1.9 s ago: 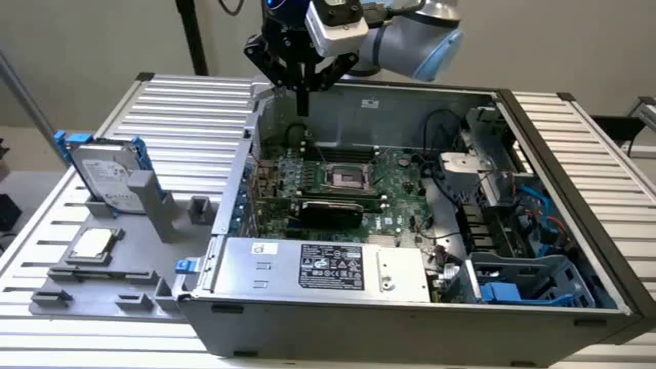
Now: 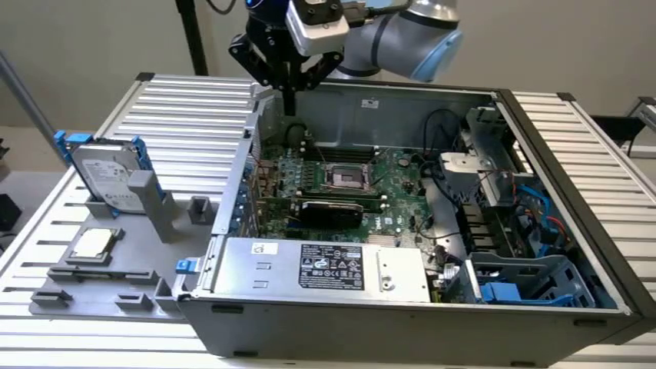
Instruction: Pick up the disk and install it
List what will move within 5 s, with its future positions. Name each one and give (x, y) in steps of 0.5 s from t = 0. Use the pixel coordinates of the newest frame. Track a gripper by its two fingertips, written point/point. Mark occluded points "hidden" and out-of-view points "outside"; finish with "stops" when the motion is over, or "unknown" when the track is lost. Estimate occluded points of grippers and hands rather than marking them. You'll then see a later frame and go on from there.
gripper: (295, 113)/(295, 112) (278, 112)/(277, 112) (260, 111)/(260, 111) (243, 111)/(242, 111) (225, 110)/(225, 110) (208, 109)/(208, 109) (191, 109)/(190, 109) (174, 108)/(173, 108) (157, 109)/(157, 109) (141, 110)/(140, 110) (124, 111)/(124, 111)

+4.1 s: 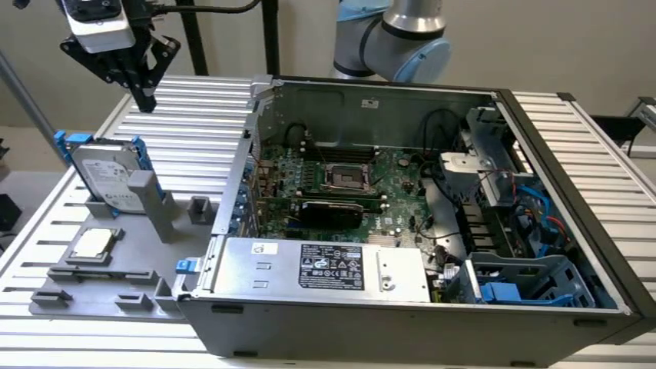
gripper: (154, 109)/(153, 109) (137, 110)/(137, 110) (121, 111)/(121, 111) (105, 112)/(104, 112) (88, 114)/(88, 114) (72, 114)/(72, 114) (67, 114)/(67, 114) stops

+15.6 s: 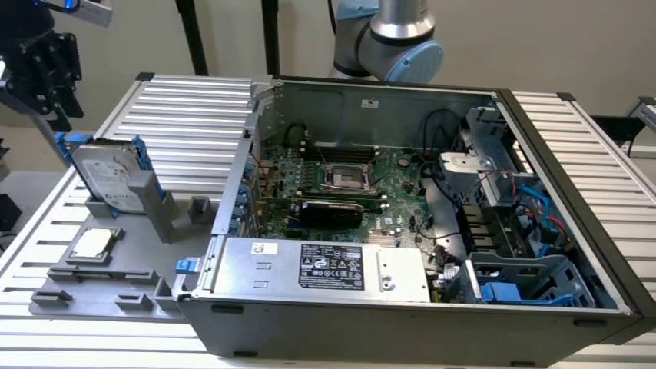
gripper: (74, 120)/(67, 128) (78, 114)/(62, 132) (79, 111)/(59, 134) (79, 111)/(59, 134) (79, 111)/(59, 134) (79, 111)/(59, 134) (80, 109)/(58, 135) (83, 114)/(62, 139) (87, 119)/(66, 145) (88, 124)/(67, 150) (90, 129)/(70, 155)

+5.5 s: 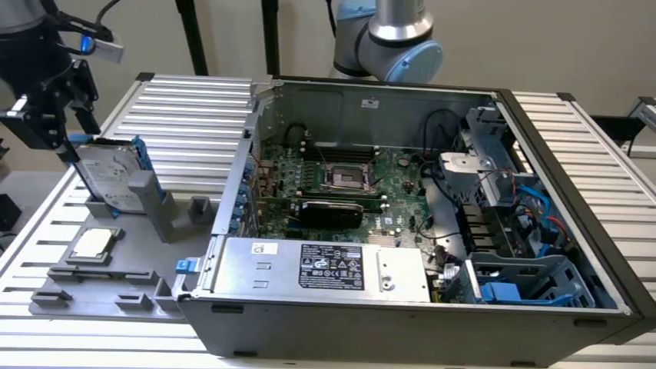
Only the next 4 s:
gripper: (92, 133)/(73, 159) (95, 138)/(76, 164) (96, 141)/(78, 167) (96, 141)/(78, 167) (97, 142)/(79, 168) (98, 144)/(80, 170) stops

